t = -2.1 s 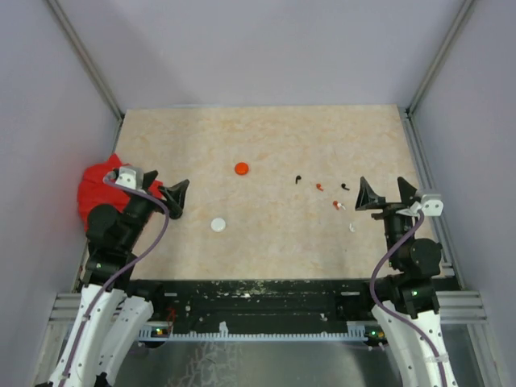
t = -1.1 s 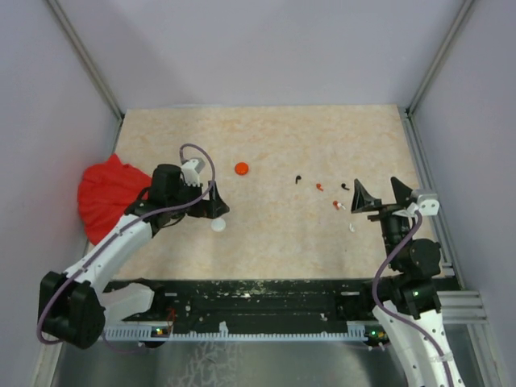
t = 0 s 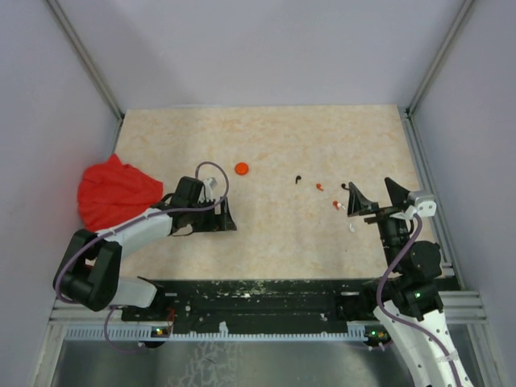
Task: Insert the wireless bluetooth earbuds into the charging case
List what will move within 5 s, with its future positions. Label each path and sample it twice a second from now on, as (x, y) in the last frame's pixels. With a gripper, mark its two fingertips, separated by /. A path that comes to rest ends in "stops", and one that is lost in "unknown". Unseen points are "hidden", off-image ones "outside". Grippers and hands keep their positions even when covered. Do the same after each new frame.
white round charging case: hidden hidden hidden (231, 219) hidden hidden (239, 218) hidden hidden hidden (256, 203)
robot's left gripper: (215, 229)/(235, 228) (215, 228)/(236, 226) (229, 228)/(249, 228) (219, 217)/(240, 218) (226, 217)/(245, 218) (234, 226)/(252, 228) (223, 218)/(243, 222) (227, 217)/(245, 225) (232, 219)/(243, 226) (237, 209)/(249, 216) (253, 199)/(262, 211)
robot's right gripper: (352, 181)/(386, 176) (351, 181)/(385, 176) (349, 181)/(383, 176) (316, 189)/(344, 181) (304, 199)/(328, 190) (300, 205)/(323, 195) (297, 207)/(318, 197) (297, 208)/(317, 198) (296, 209)/(316, 198) (293, 211)/(313, 203) (276, 202)/(292, 198)

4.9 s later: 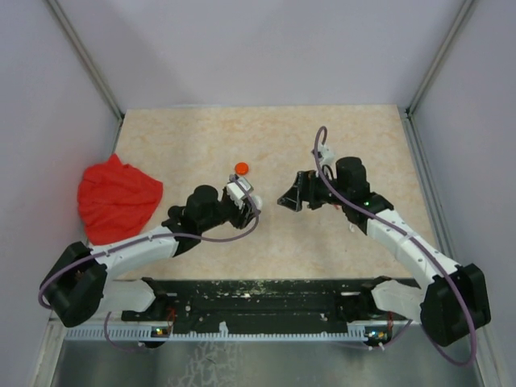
white round charging case: (255, 202) (264, 207) (266, 208) (268, 206) (266, 208) (260, 212) (256, 216) stops
robot's left gripper: (251, 200)/(260, 211) (264, 201)/(271, 214) (266, 201)/(273, 216) (258, 198)/(271, 221) (249, 204)/(254, 221) (254, 210)/(254, 225) (255, 214)/(253, 224) (254, 219)/(254, 219) (253, 220)/(253, 221) stops
robot's right gripper: (278, 201)/(295, 196) (265, 206)/(279, 203) (268, 206)/(271, 205) (269, 207)/(272, 205) (269, 206)/(270, 202) (262, 214)/(263, 209) (258, 218)/(258, 213) (257, 219)/(257, 214) (259, 219)/(259, 212) (261, 216)/(262, 208) (262, 213)/(265, 204)

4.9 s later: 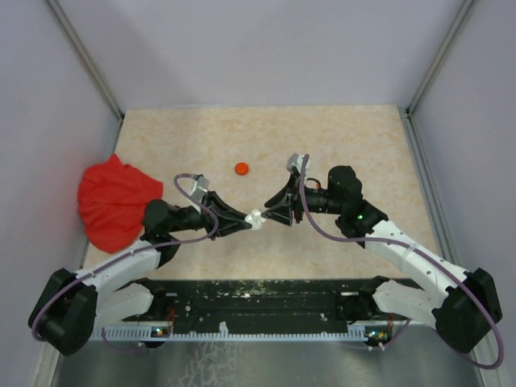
white round charging case: (255, 219) (254, 219) (253, 220) (258, 218) (263, 223) (265, 226) (266, 227) (266, 228) (260, 226) (253, 221) (246, 216)
robot's left gripper: (251, 221)/(251, 223) (251, 220)/(251, 223) (251, 222)/(251, 224) (248, 215)/(249, 232) (254, 216)/(254, 231) (264, 227)/(263, 240) (265, 229)/(264, 238) (265, 230)/(265, 235) (259, 231)/(260, 236) (251, 224)/(253, 229) (244, 218)/(247, 223)
robot's right gripper: (262, 213)/(265, 204) (259, 217)/(261, 206) (258, 215)/(258, 212) (261, 212)/(262, 209) (267, 216)/(268, 213) (268, 222)/(269, 219) (269, 221)/(269, 218) (269, 221)/(270, 218) (273, 214)/(284, 197) (313, 211)/(333, 209) (345, 224)/(360, 231)

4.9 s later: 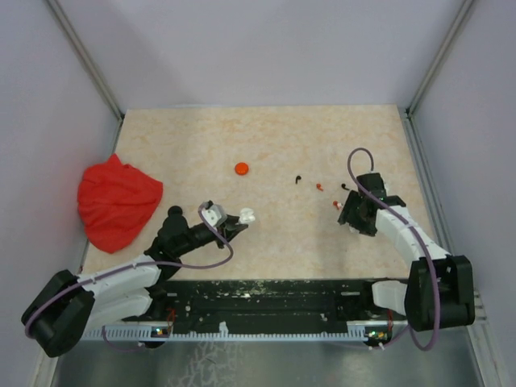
white earbud: (352, 227) (351, 227) (344, 227) hidden hidden hidden (305, 218) (305, 218) (305, 219) hidden hidden
robot's right gripper: (343, 223)/(360, 230) (347, 224)/(355, 228) (344, 224)/(347, 226) (299, 224)/(304, 223) (300, 227)/(310, 224) (310, 219)/(320, 217) (307, 216)/(316, 217) (306, 216)/(312, 217) (307, 216)/(310, 216) (302, 206)/(305, 206) (279, 184)/(282, 182)

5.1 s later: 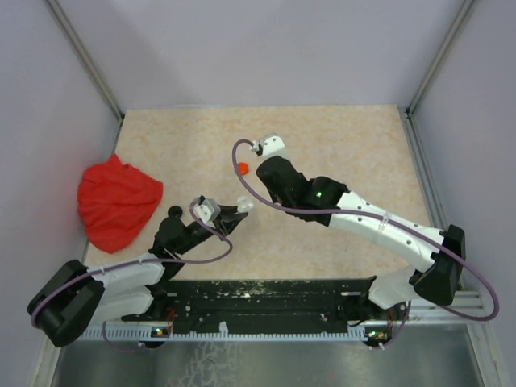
robot's right gripper: (275, 182)/(278, 180) (267, 187)/(270, 185) (258, 195)/(261, 193) (254, 197)/(257, 194) (251, 197)/(254, 195) (249, 197)/(252, 195) (247, 199)/(250, 196) (242, 203)/(248, 198) (243, 203)/(251, 197) (247, 205)/(255, 199) (265, 202)/(274, 195)

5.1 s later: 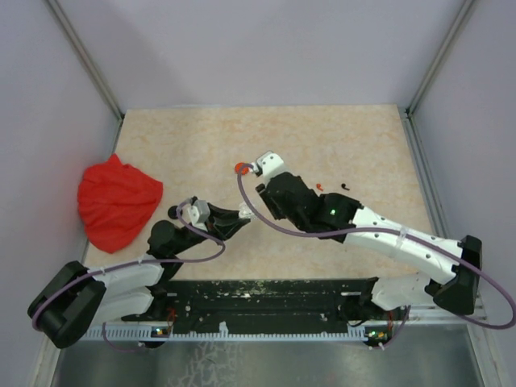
white round charging case: (246, 210) (244, 209) (242, 210) (241, 210) (241, 210) (241, 210) (243, 212) (248, 215) (254, 214) stops
white earbud: (245, 212) (244, 210) (241, 212) (240, 211) (240, 211) (240, 212) (242, 213) (247, 217) (253, 216) stops
white earbud: hidden hidden (341, 206) (341, 206) (339, 207) (338, 207) (338, 207) hidden hidden (262, 199) (254, 204)
robot's right gripper: (270, 198)/(279, 192) (318, 194)/(327, 192) (340, 199)/(346, 200) (340, 205)/(347, 206) (336, 203)/(344, 204) (337, 205)/(343, 205) (336, 204)/(340, 204) (315, 186)/(318, 186) (279, 185)/(282, 182) (259, 202)/(261, 198) (250, 206)/(253, 202)

